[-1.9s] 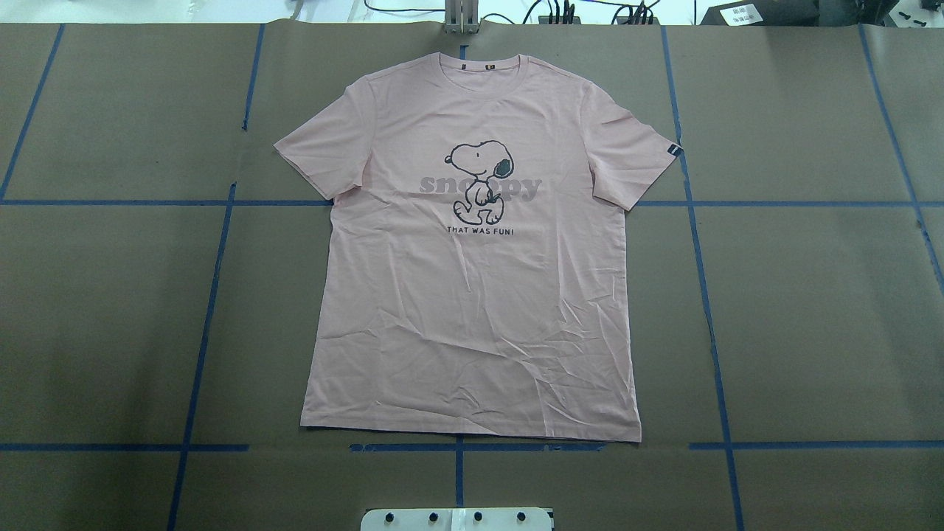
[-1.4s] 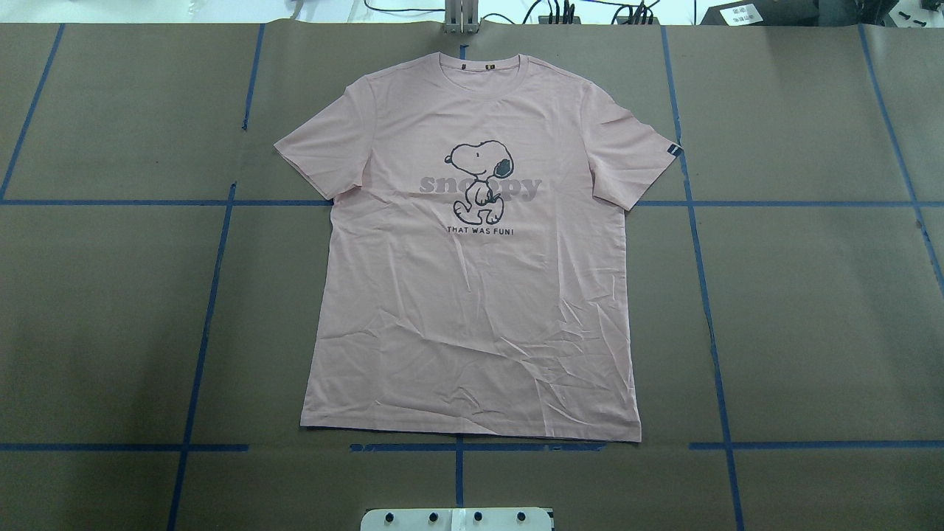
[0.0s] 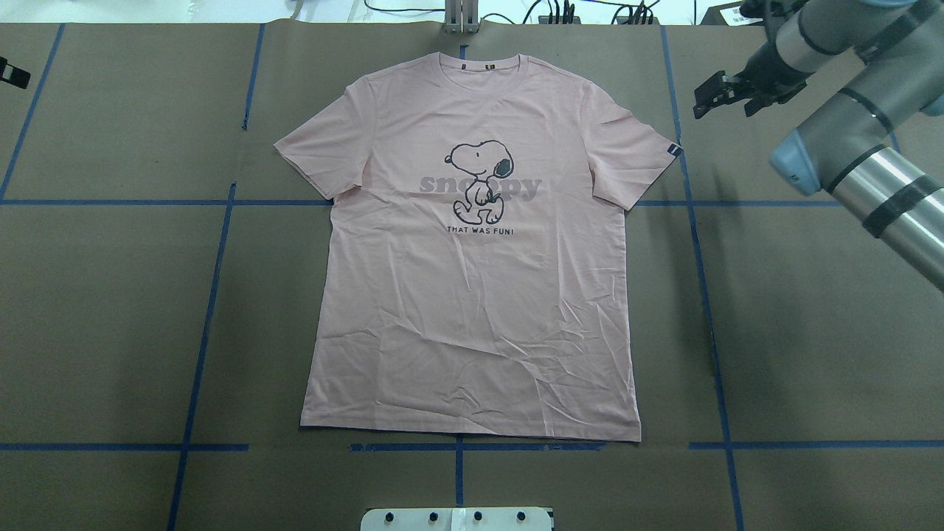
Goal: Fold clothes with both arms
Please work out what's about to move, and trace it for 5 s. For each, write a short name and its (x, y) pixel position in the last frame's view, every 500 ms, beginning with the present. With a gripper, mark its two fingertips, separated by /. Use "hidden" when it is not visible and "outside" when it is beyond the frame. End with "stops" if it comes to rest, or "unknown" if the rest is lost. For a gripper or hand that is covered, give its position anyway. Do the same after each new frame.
robot's left gripper: outside/(25, 81) (2, 70)/(51, 85) (3, 70)/(53, 84) (3, 70)/(52, 84) (3, 68)/(52, 82) (0, 65)/(50, 80) outside/(48, 80) outside/(45, 78) outside/(47, 73) outside/(49, 71) (72, 76)/(126, 76)
robot's right gripper: (696, 115)/(743, 113) (654, 144)/(701, 139) (653, 149)/(698, 144) (655, 151)/(697, 146) (665, 152)/(682, 150) (659, 137)/(660, 137) (613, 118)/(614, 117) (551, 109)/(552, 109) (526, 109)/(532, 108) (497, 121)/(535, 115) (511, 115)/(563, 115)

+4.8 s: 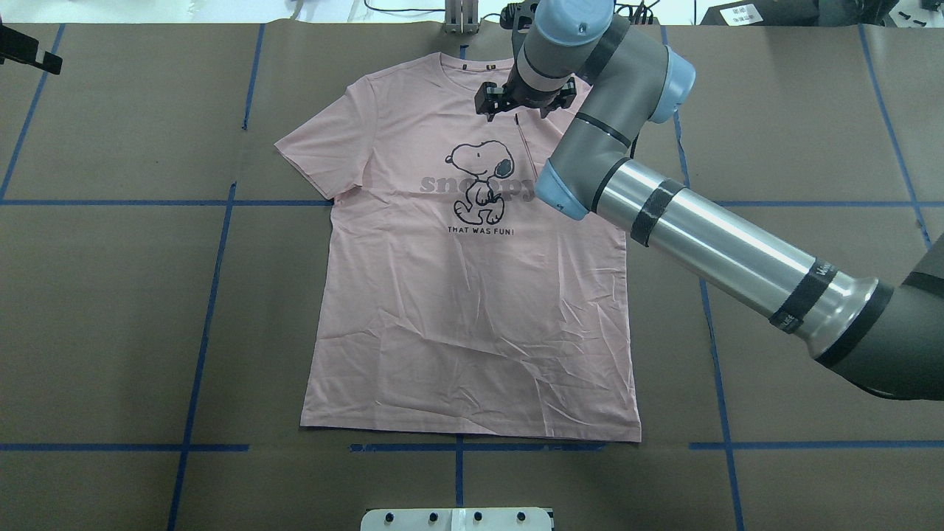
robot's left gripper: (13, 58)/(65, 67) (162, 116)/(217, 113) (235, 131)/(283, 122) (258, 141)/(303, 134) (267, 143)/(301, 139) (285, 141)/(290, 140) (313, 125)/(313, 125) (408, 108)/(409, 108) (422, 116)/(423, 115) (423, 118)/(455, 106) (386, 162)/(439, 145)
robot's right gripper: (492, 118)/(541, 114) (564, 114)/(620, 118) (655, 142)/(712, 143) (683, 154)/(738, 153) (682, 153)/(737, 152) (681, 153)/(737, 152) (682, 153)/(737, 153) (686, 156)/(742, 156) (685, 156)/(741, 156) (688, 160)/(744, 160) (695, 204)/(751, 206)

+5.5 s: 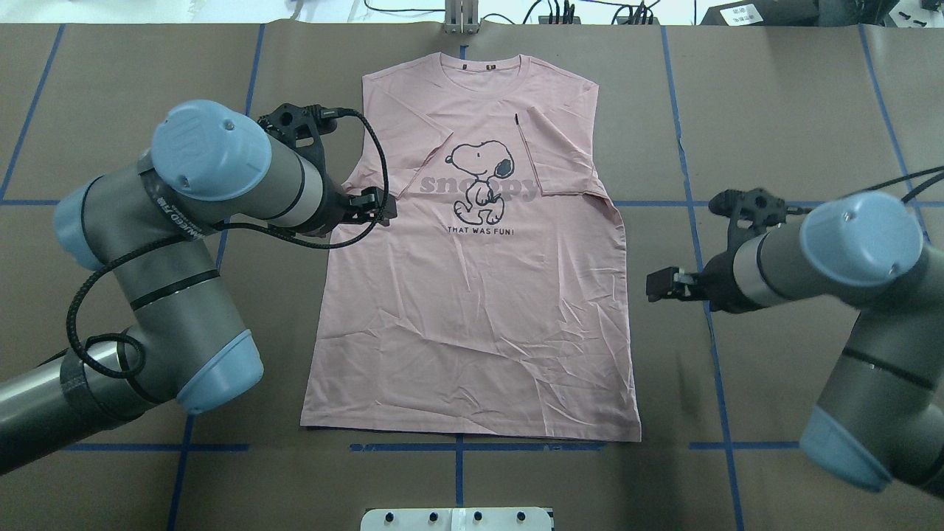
robot's left gripper: (328, 228)/(386, 218) (321, 254)/(379, 246) (321, 256)/(379, 248) (322, 255)/(380, 247) (325, 254)/(383, 246) (326, 254)/(384, 246) (326, 254)/(383, 246) (323, 318)/(379, 300) (302, 402)/(358, 378) (293, 411)/(347, 386) (287, 418)/(341, 393)
robot's right gripper: (652, 295)/(708, 303) (607, 390)/(663, 399) (608, 415)/(665, 423) (609, 423)/(665, 430) (612, 427)/(659, 433) (623, 429)/(647, 432) (634, 426)/(635, 426) (632, 415)/(633, 415) stops

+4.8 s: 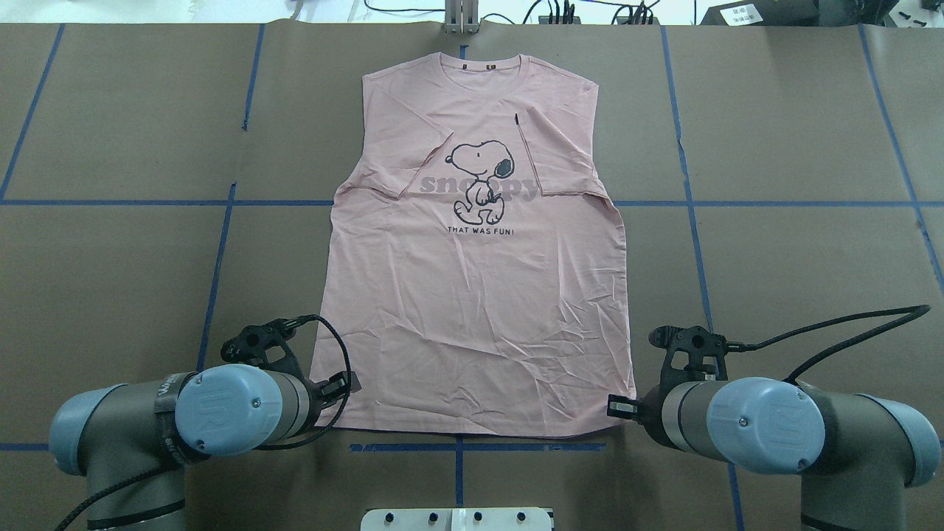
pink Snoopy T-shirt: (475, 254) (475, 254) (475, 254) (474, 255) (474, 255) (480, 261) (482, 327) (479, 351) (479, 317) (477, 280) (471, 264)
robot's left gripper: (290, 415)/(344, 390) (283, 423)/(336, 399) (287, 430)/(336, 407) (311, 424)/(324, 417) (326, 420)/(327, 420) (341, 421)/(342, 421) (320, 498)/(321, 498) outside (305, 436)/(306, 435) (320, 299)/(321, 299) (321, 212)/(322, 212)
robot's right gripper: (631, 410)/(632, 410) (631, 409)/(632, 409) (632, 409)/(633, 409) (633, 408)/(634, 408) (634, 407)/(635, 407) (648, 415)/(649, 415) (678, 508)/(679, 508) outside (630, 408)/(631, 408) (622, 254)/(623, 254) (601, 179)/(603, 179)

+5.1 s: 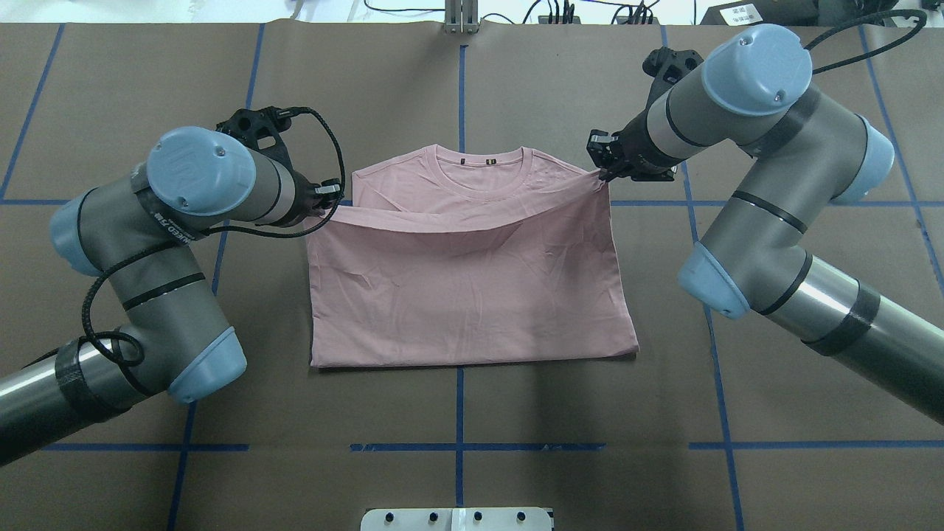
robot's left gripper: (319, 208)/(320, 208) (317, 199)/(318, 198) (329, 192)/(330, 192) (337, 188)/(338, 187) (329, 191)/(344, 186) (311, 190)/(360, 173) (327, 191)/(379, 170) (333, 194)/(385, 172) stops
robot's right gripper: (603, 176)/(605, 176) (620, 164)/(621, 165) (613, 158)/(614, 159) (608, 159)/(609, 159) (603, 162)/(616, 167) (592, 165)/(639, 182) (619, 224)/(669, 243) (605, 297)/(656, 314) (600, 326)/(649, 341) (613, 334)/(643, 344) (631, 341)/(632, 341)

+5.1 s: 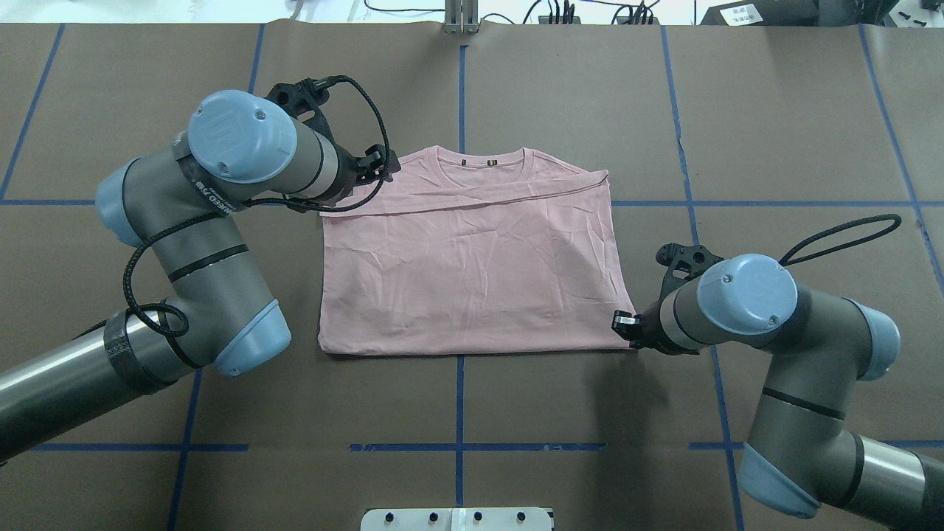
pink Snoopy T-shirt: (476, 258) (521, 303) (546, 351) (550, 361) (550, 361) (550, 361) (550, 361) (551, 361) (544, 353) (510, 324) (479, 292)
robot's left gripper: (335, 198)/(388, 175) (337, 197)/(390, 175) (343, 208)/(396, 186) (353, 277)/(405, 248) (356, 360)/(403, 327) (365, 392)/(409, 361) (367, 385)/(405, 358) (385, 366)/(387, 364) (375, 334)/(376, 333) (361, 236)/(362, 236) (363, 121)/(364, 120)
robot's right gripper: (634, 342)/(635, 342) (676, 410)/(678, 410) (673, 518)/(683, 520) (633, 470)/(681, 482) (604, 385)/(661, 407) (605, 362)/(661, 386) (608, 357)/(664, 382) (610, 355)/(666, 380) (613, 353)/(668, 378) (619, 337)/(674, 364) (625, 316)/(678, 344)

